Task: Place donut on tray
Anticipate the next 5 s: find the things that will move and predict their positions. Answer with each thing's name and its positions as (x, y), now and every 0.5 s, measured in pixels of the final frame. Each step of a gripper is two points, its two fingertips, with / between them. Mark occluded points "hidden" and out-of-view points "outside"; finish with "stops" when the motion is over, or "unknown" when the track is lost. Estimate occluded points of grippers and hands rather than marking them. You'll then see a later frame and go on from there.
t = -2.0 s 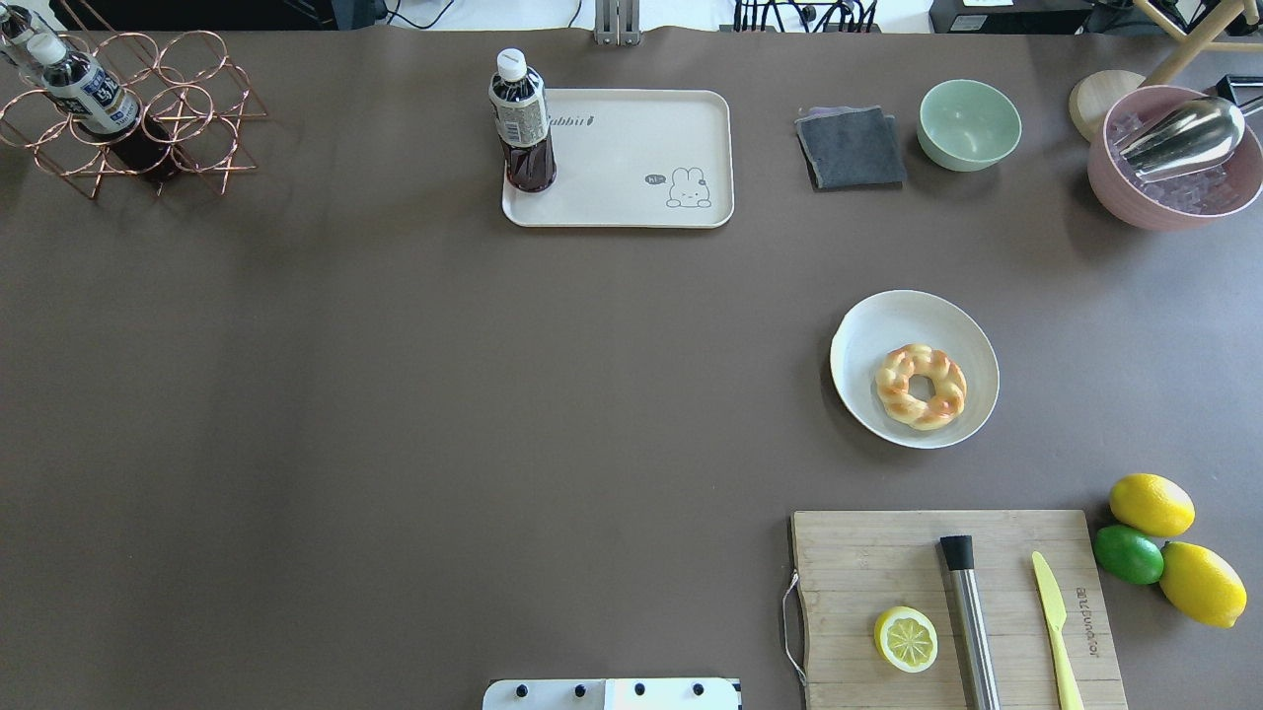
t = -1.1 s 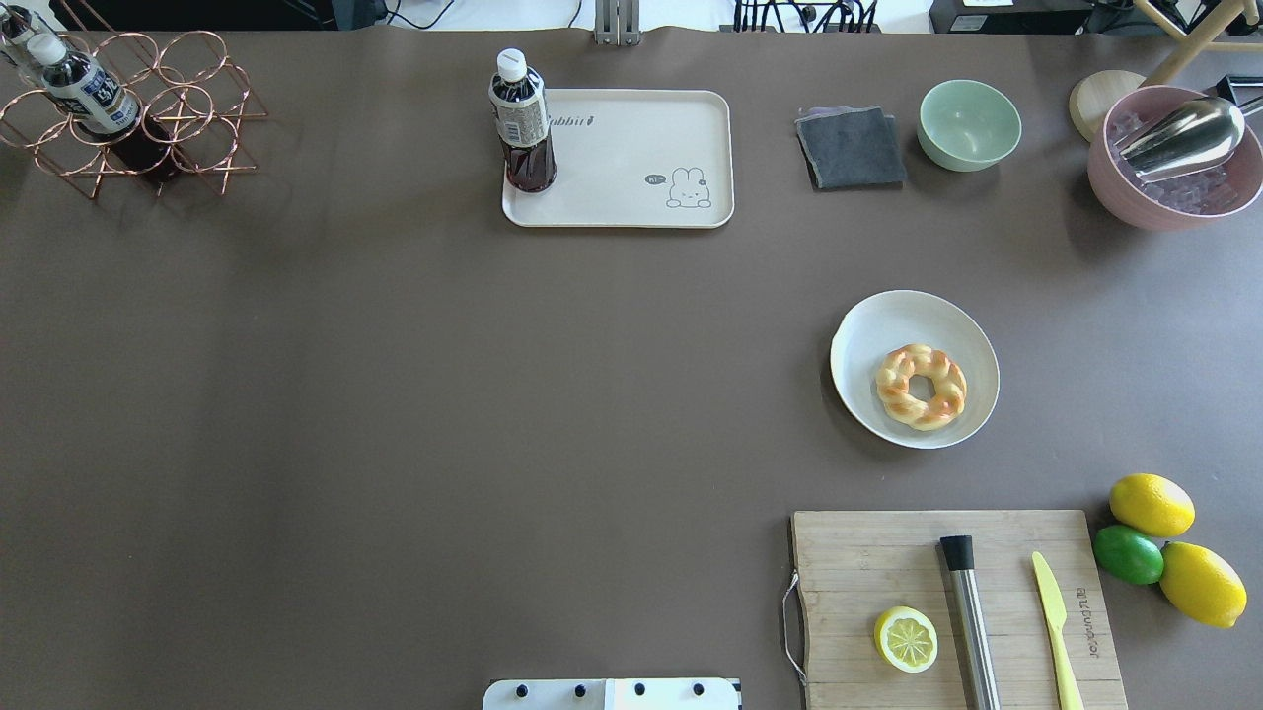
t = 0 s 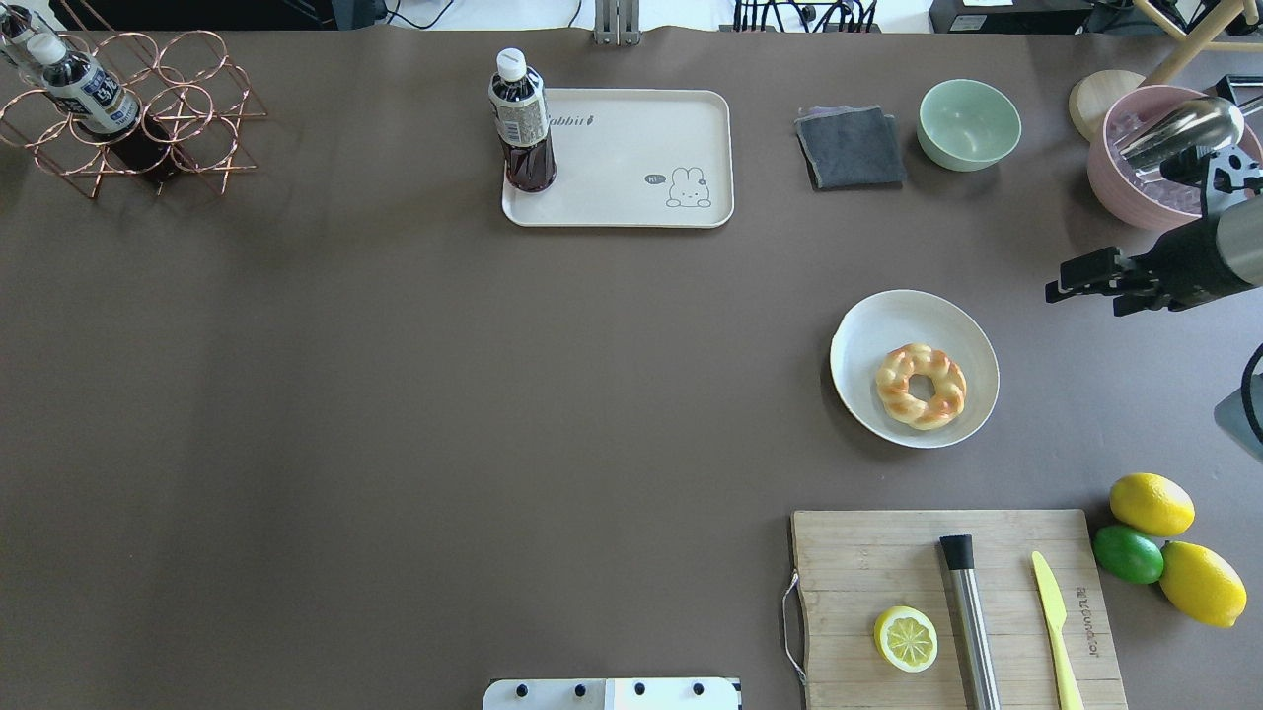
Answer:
white plate: (916, 369) (916, 369) (916, 369) (916, 369) (916, 369) (914, 364) (912, 328) (907, 249) (843, 176) (749, 116) (675, 115)
golden twisted donut: (922, 387) (922, 387) (922, 387) (922, 387) (922, 387) (920, 384) (918, 350) (913, 275) (845, 201) (752, 142) (677, 141)
black robot gripper: (1048, 294)/(1115, 308) (1015, 316)/(1079, 329) (981, 338)/(1044, 351) (962, 356)/(1020, 367) (973, 360)/(1005, 366) (981, 360)/(991, 362) (982, 332)/(992, 334) (980, 264)/(992, 266) (914, 199)/(924, 203) (816, 148)/(826, 152) (738, 146)/(747, 151)

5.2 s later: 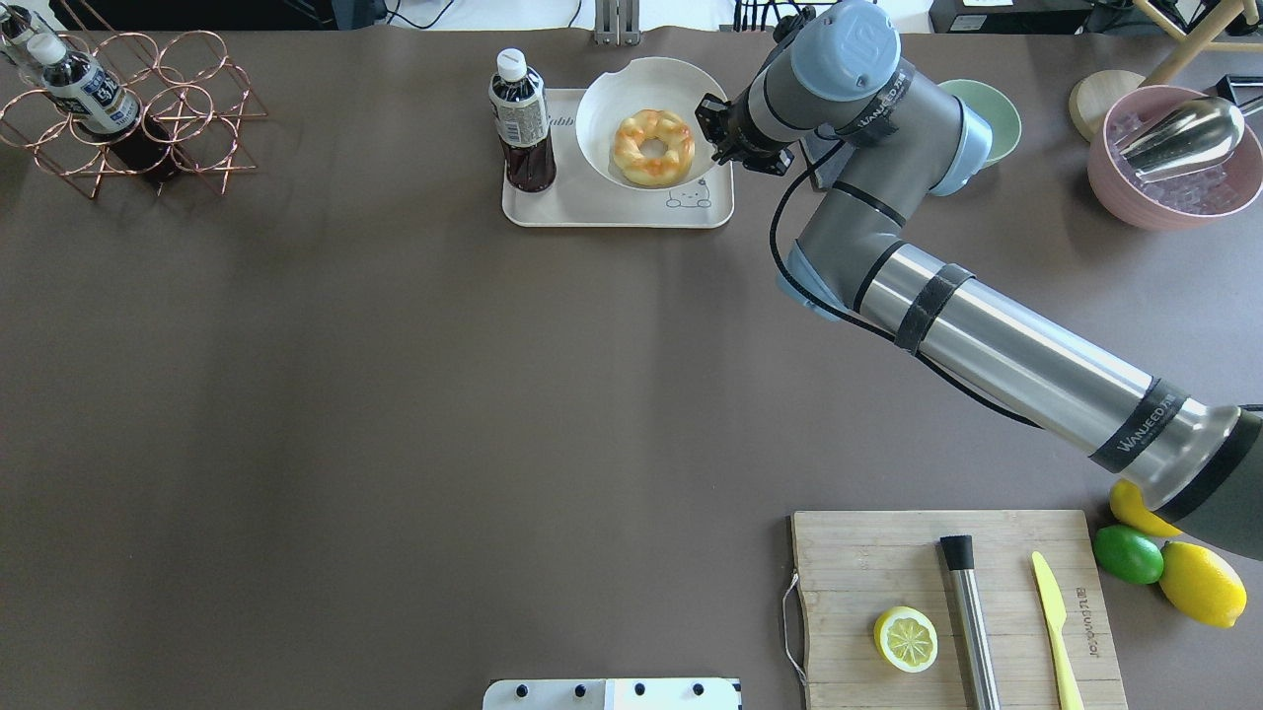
black robot gripper: (712, 154)/(722, 158) (707, 153)/(720, 160) (701, 149)/(722, 164) (689, 119)/(746, 159) (745, 106)/(809, 155) (886, 171)/(959, 210) (1070, 234)/(1120, 260) (1249, 280)/(1261, 296) outside outside outside

